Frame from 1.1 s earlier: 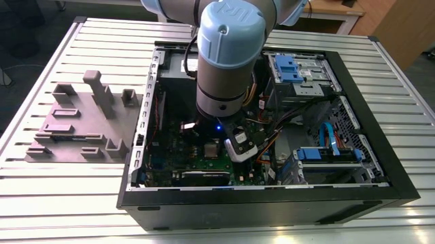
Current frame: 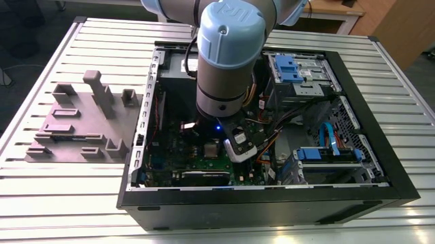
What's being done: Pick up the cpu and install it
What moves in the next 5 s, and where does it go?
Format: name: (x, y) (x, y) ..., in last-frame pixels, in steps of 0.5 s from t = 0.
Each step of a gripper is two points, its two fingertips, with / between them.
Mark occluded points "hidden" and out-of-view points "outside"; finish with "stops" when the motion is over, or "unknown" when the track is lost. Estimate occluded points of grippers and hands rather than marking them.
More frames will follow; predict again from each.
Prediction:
gripper: (221, 152)/(206, 152) (220, 153)/(205, 152) (220, 153)/(206, 153) (221, 153)/(206, 153) (222, 153)/(205, 153) (224, 153)/(203, 153) (224, 152)/(203, 152) (224, 151)/(204, 151) (220, 151)/(208, 151) (216, 150)/(212, 150) (214, 150)/(214, 150)

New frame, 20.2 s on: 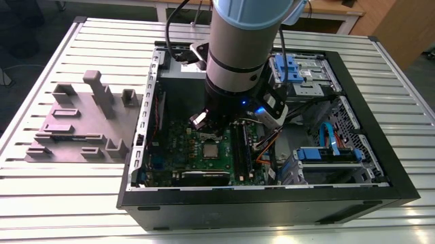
gripper: (220, 134)/(220, 134) (219, 134)/(219, 134) (221, 134)/(221, 134) (225, 135)/(225, 135) (228, 135)/(227, 135) (228, 135)/(228, 135) (228, 135)/(228, 135) (228, 132)/(228, 133) (228, 131)/(228, 131) (230, 130)/(230, 130) (230, 125)/(230, 126)

